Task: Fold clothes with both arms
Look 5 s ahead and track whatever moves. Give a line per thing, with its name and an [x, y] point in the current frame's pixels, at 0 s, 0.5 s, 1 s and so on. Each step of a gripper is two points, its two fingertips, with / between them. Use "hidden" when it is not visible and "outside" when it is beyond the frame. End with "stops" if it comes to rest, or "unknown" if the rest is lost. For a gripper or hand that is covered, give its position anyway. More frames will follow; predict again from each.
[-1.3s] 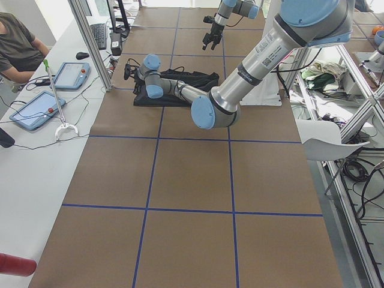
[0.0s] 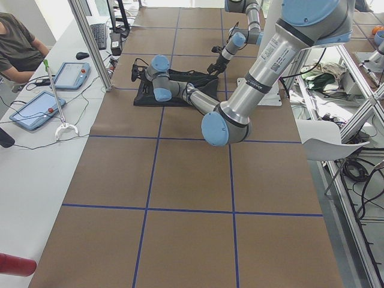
robot's left gripper: [143, 93]/[144, 82] [143, 93]/[144, 82] [143, 94]/[144, 83] [144, 94]/[144, 83] [144, 94]/[144, 83] [144, 95]/[144, 84] [145, 96]/[145, 85] [145, 96]/[146, 85] [146, 97]/[146, 86] [156, 94]/[156, 82] [189, 92]/[186, 81]
robot's right gripper: [207, 77]/[215, 77] [210, 75]/[217, 74] [211, 76]/[218, 75] [211, 76]/[217, 75] [211, 76]/[217, 75] [211, 77]/[217, 75] [211, 77]/[216, 76] [211, 78]/[215, 77] [213, 77]/[214, 77] [214, 73]/[214, 73] [214, 69]/[214, 69]

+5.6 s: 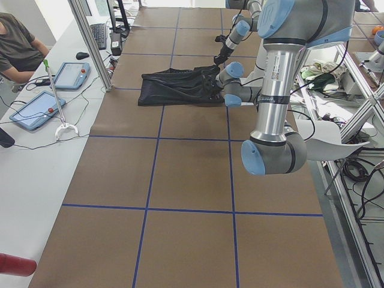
black shirt: [181, 86] [181, 86] [182, 86] [182, 86] [183, 86] [183, 85] [181, 83] [178, 81] [174, 81] [170, 82] [166, 83]
robot's left gripper: [212, 100]/[209, 92] [219, 102]/[216, 96] [222, 103]/[219, 97] [223, 102]/[221, 97] [224, 102]/[223, 99] [225, 92]/[225, 92] [219, 71]/[219, 71] [195, 67]/[195, 67] [172, 74]/[172, 74] [149, 84]/[149, 84] [139, 92]/[137, 80]
robot's right gripper: [214, 68]/[215, 68] [215, 68]/[215, 68] [215, 68]/[216, 68] [216, 69]/[216, 69] [216, 68]/[216, 68] [217, 67]/[217, 66] [217, 55]/[217, 55] [201, 49]/[202, 49] [181, 55]/[181, 55] [161, 62]/[162, 62] [143, 60]/[149, 58]

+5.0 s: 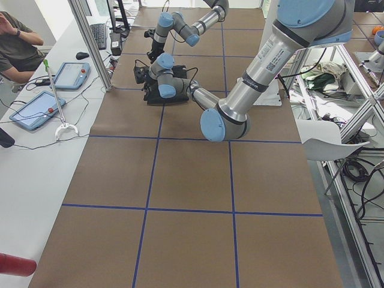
robot's left gripper: [139, 92]/[137, 80] [143, 90]/[142, 75] [149, 109]/[154, 95] [139, 130]/[149, 117] [141, 159]/[154, 146] [155, 170]/[166, 154] [153, 183]/[166, 168] [152, 188]/[165, 172] [152, 187]/[165, 171] stops
robot's right gripper: [143, 60]/[149, 58] [144, 49]/[153, 46] [157, 30]/[163, 27] [172, 16]/[175, 12] [180, 8]/[181, 4] [184, 3]/outside [185, 4]/outside [185, 4]/outside [186, 4]/outside [186, 5]/[186, 0] [187, 8]/[187, 3]

